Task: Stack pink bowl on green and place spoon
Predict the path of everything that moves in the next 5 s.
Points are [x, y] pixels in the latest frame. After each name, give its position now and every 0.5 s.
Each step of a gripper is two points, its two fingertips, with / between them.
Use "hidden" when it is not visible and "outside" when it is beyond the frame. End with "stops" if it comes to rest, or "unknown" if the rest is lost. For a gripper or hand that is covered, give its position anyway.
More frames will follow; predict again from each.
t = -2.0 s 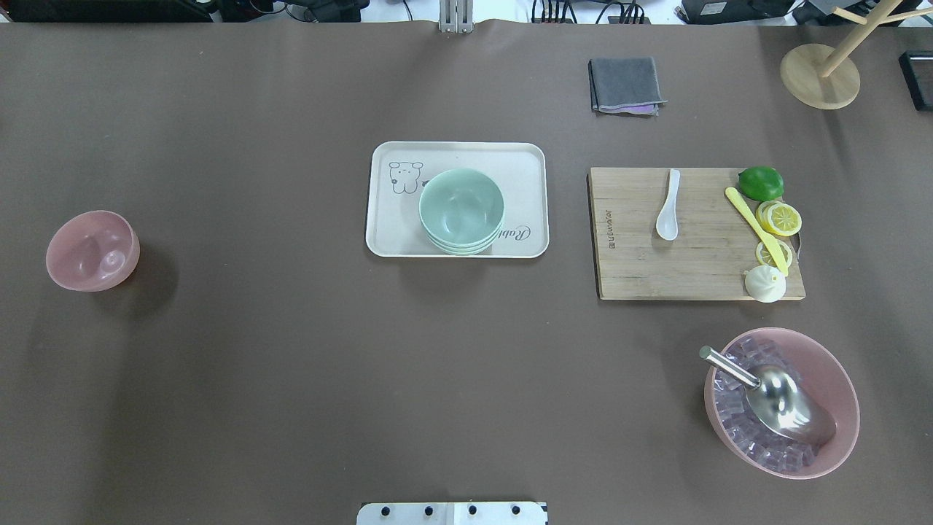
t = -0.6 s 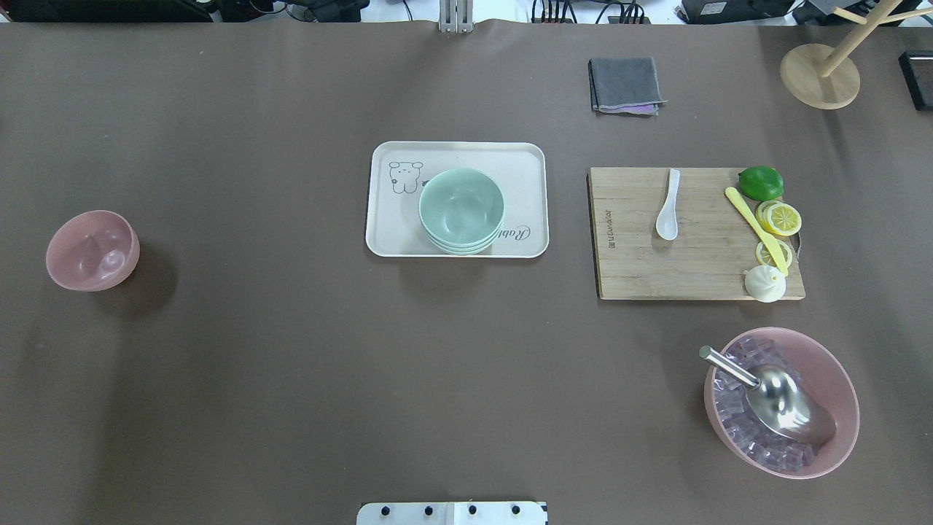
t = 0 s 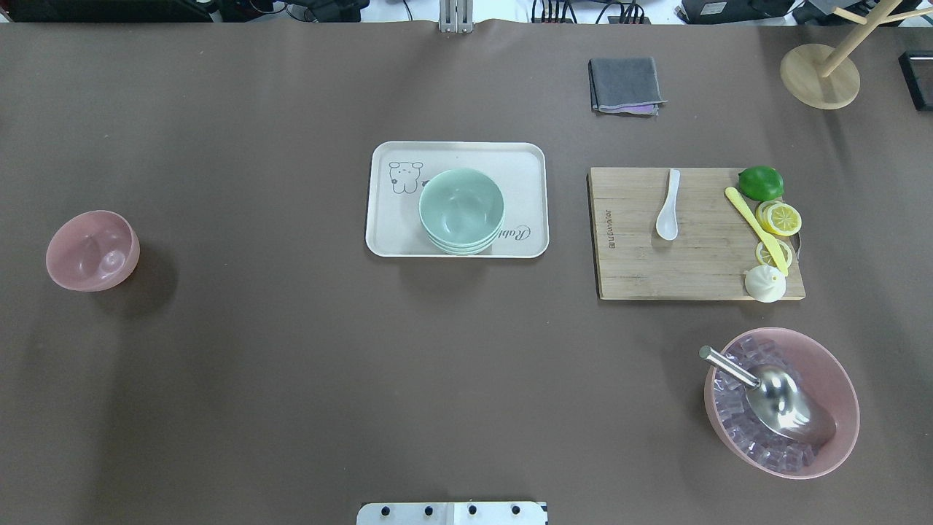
small pink bowl: [92, 251] [92, 251] [92, 251] [101, 245] [123, 231] [297, 180] [427, 169] [469, 194] [466, 197] stops
robot's left gripper: outside outside [10, 240]/[54, 250] [53, 240]/[83, 247] [96, 222]/[99, 222] [277, 141]/[279, 141] [408, 182]/[411, 182] [426, 194]/[428, 194] [417, 195]/[437, 196] [399, 196]/[452, 198] [399, 198]/[453, 200]
robot's right gripper: outside outside outside outside [923, 197]/outside [789, 196]/[843, 198] [721, 210]/[772, 215] [708, 210]/[759, 216] [688, 210]/[738, 218] [659, 189]/[703, 199] [654, 186]/[693, 197]

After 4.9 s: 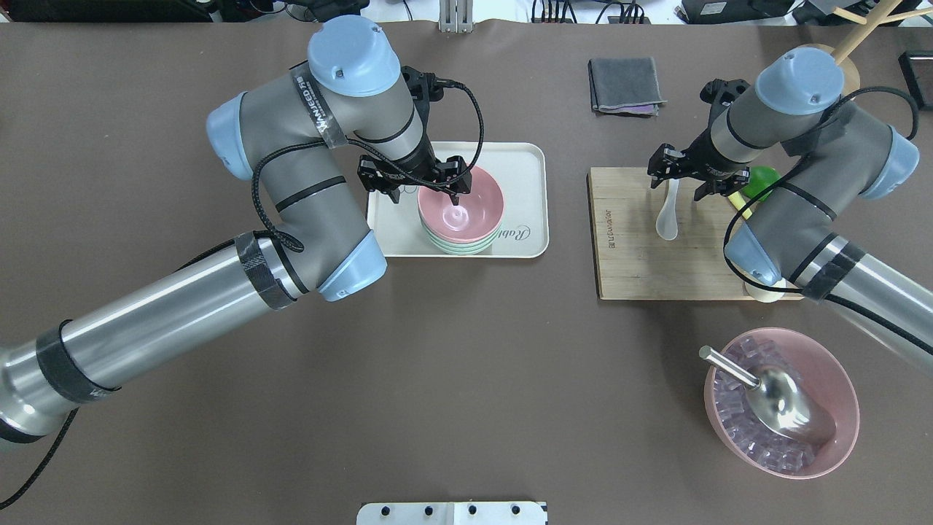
white ceramic spoon: [668, 209] [633, 200] [599, 192] [511, 180] [456, 182] [471, 193] stops
robot's left gripper: [399, 197]/[453, 200] [399, 198]/[453, 200] [367, 199]/[421, 202] [234, 191]/[288, 203] [192, 173]/[244, 187] [140, 152]/[193, 169] outside/[20, 172] outside outside outside outside
robot's right gripper: [654, 185]/[694, 196] [659, 191]/[674, 196] [627, 179]/[635, 182] [508, 148]/[516, 154] [472, 158]/[482, 166] [632, 132]/[673, 160] [879, 154]/outside outside stops

